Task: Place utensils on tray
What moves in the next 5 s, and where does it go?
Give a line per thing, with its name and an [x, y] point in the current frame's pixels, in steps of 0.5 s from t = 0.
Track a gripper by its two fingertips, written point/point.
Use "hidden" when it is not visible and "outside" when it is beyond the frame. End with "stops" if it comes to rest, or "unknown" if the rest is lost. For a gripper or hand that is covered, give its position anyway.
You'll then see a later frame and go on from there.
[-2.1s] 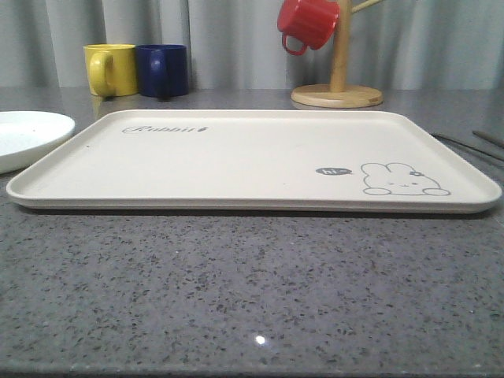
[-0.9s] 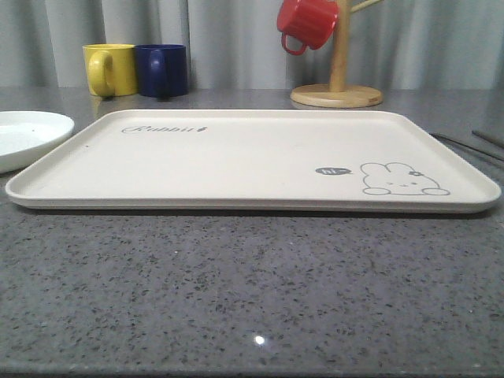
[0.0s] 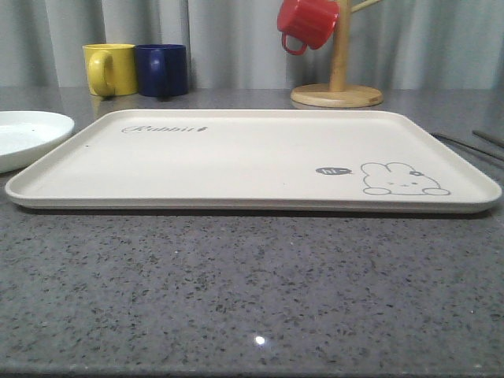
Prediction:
white plate: [16, 140] [16, 140] [16, 140] [14, 88] [13, 35] [85, 35] [172, 126] [187, 152] stops
robot's left gripper: outside outside outside outside outside outside [74, 54]/[75, 53] [73, 68]/[93, 62] outside outside outside

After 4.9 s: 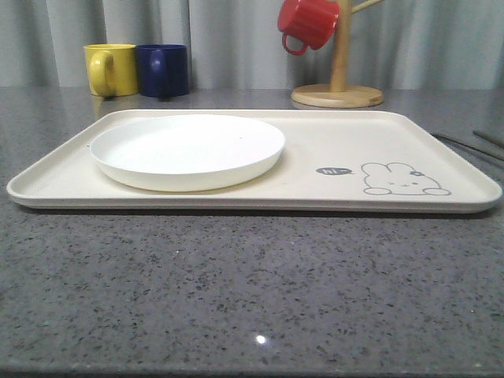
metal fork: [482, 151] [482, 151] [482, 151] [482, 151] [482, 151] [483, 151] [484, 149] [479, 136] [442, 102] [362, 135] [335, 156]
robot's right gripper: outside outside outside outside outside [483, 127]/outside [478, 146]/[500, 148] [486, 122]/[492, 122] [419, 79]/[425, 80] [327, 109]/[333, 110] [315, 135]/[323, 136]

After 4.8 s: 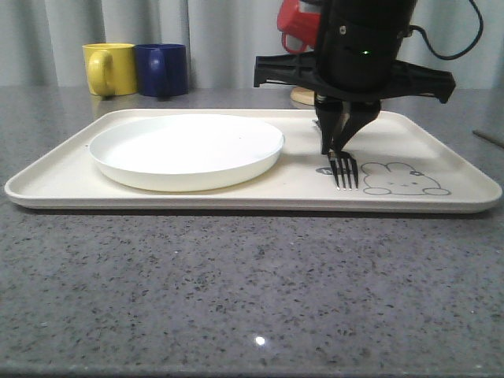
metal chopsticks: [496, 142] [496, 142] [496, 142] [496, 142] [497, 142] [498, 142] [474, 119] [412, 137] [376, 164] [370, 165] [369, 165]
robot's right gripper: [320, 132]/[325, 132] [304, 132]/[334, 137] [400, 39]/[438, 40] outside outside outside [483, 84]/[492, 86] [365, 101]/[374, 103] [351, 134]/[360, 135] [349, 109]/[384, 115] outside

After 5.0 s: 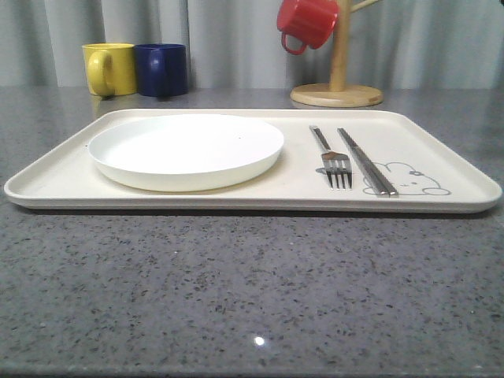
robot's right gripper: outside outside outside outside outside [429, 75]/[436, 76] [390, 136]/[396, 137] [378, 133]/[403, 136] [432, 43]/[460, 45] outside outside

